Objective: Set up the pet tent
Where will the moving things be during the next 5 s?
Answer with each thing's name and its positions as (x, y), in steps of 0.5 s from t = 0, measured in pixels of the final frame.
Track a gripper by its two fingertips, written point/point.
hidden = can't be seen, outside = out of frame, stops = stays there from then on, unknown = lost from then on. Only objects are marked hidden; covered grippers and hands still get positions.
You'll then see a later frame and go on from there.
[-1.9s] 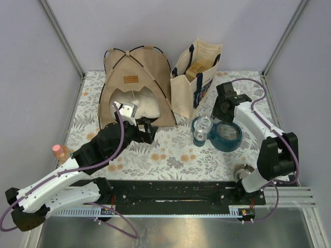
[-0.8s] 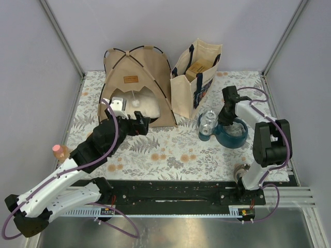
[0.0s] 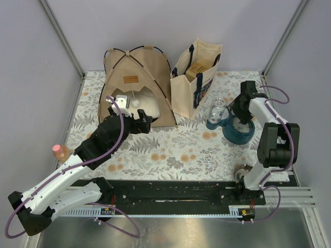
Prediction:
robot's left gripper: (132, 114)/(151, 116) (131, 113)/(150, 115) (127, 111)/(145, 112) (126, 111)/(144, 112) (126, 111)/(144, 112) (127, 111)/(145, 112) (127, 111)/(145, 112) (127, 112)/(145, 113) stops
robot's right gripper: (230, 112)/(240, 122) (241, 110)/(251, 112) (242, 114)/(252, 112) (241, 114)/(250, 112) (241, 115)/(251, 113) (242, 120)/(251, 118) (245, 118)/(249, 117) (247, 118)/(249, 118) (245, 126)/(247, 127) (240, 125)/(247, 127) (242, 121)/(254, 120)

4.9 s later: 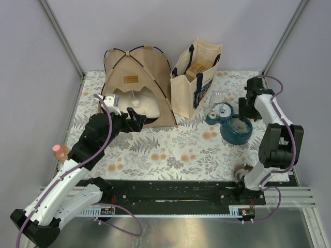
teal pet feeder base: (230, 123) (230, 122) (231, 116) (230, 115) (227, 121) (223, 128) (224, 128) (224, 126) (224, 123) stops
clear plastic water bottle: (216, 104) (216, 102) hidden hidden hidden (278, 106) stops
robot's left gripper: (128, 114)/(145, 115) (127, 114)/(145, 116) (127, 114)/(144, 116) (127, 114)/(144, 116) (128, 114)/(145, 115) (128, 115)/(145, 116) (127, 116)/(144, 117) (126, 116)/(143, 117) (127, 116)/(144, 117) (123, 116)/(140, 117) (119, 120)/(137, 121)
robot's right gripper: (243, 121)/(254, 121) (240, 120)/(249, 118) (246, 118)/(247, 118) (245, 123)/(246, 123) (232, 135)/(234, 136) (224, 127)/(232, 135) (226, 123)/(236, 123) (229, 120)/(231, 120) (221, 123)/(232, 123) (231, 142)/(241, 146) (233, 161)/(242, 165)

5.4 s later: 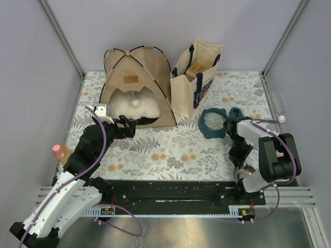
stainless steel bowl: (245, 173) (246, 162) (236, 134) (222, 120) (218, 119) stops
robot's right gripper: (237, 167)/(240, 168) (238, 160)/(238, 160) (226, 125)/(226, 125) (213, 114)/(213, 114) (208, 115)/(208, 115) (202, 110)/(213, 112) (234, 93)/(248, 96) (255, 111)/(268, 109) (265, 120)/(278, 117) (274, 120)/(287, 116) (278, 122)/(286, 119)

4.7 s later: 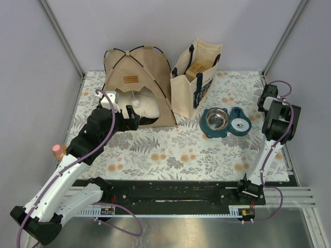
clear plastic water bottle: hidden hidden (280, 94) (267, 73) (213, 68) (176, 74) (162, 81) (160, 89) (158, 98) (158, 105) (162, 109)
robot's left gripper: (120, 115)/(138, 116) (118, 115)/(137, 115) (119, 114)/(137, 114) (123, 113)/(141, 114) (137, 101)/(152, 106) (154, 91)/(164, 95) (161, 87)/(168, 92) (163, 91)/(168, 95) (155, 99)/(163, 107) (155, 110)/(161, 120) (157, 116)/(163, 127)
robot's right gripper: (276, 122)/(288, 119) (279, 122)/(285, 120) (279, 122)/(285, 121) (263, 100)/(270, 100) (204, 92)/(208, 91) (169, 106)/(169, 104) (160, 112)/(159, 110) (159, 116)/(159, 113) (170, 113)/(179, 104) (167, 98)/(178, 91) (161, 100)/(171, 98)

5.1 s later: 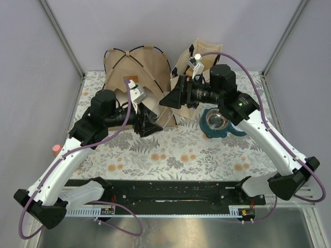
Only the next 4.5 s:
clear plastic water bottle: (163, 110) (165, 112) (215, 101) (238, 98) (243, 97) stops
robot's left gripper: (157, 116)/(163, 127) (154, 112)/(163, 127) (146, 110)/(158, 124) (145, 111)/(158, 124) (145, 111)/(158, 123) (146, 111)/(159, 123) (145, 111)/(159, 122) (143, 110)/(157, 120) (119, 122)/(137, 123) (91, 142)/(111, 140)
robot's right gripper: (160, 103)/(169, 101) (162, 104)/(172, 103) (208, 91)/(224, 90) (239, 89)/(255, 92) (240, 86)/(254, 90) (239, 91)/(252, 96) (238, 91)/(252, 96) (240, 91)/(257, 97) (247, 89)/(266, 98) (258, 124)/(277, 134)

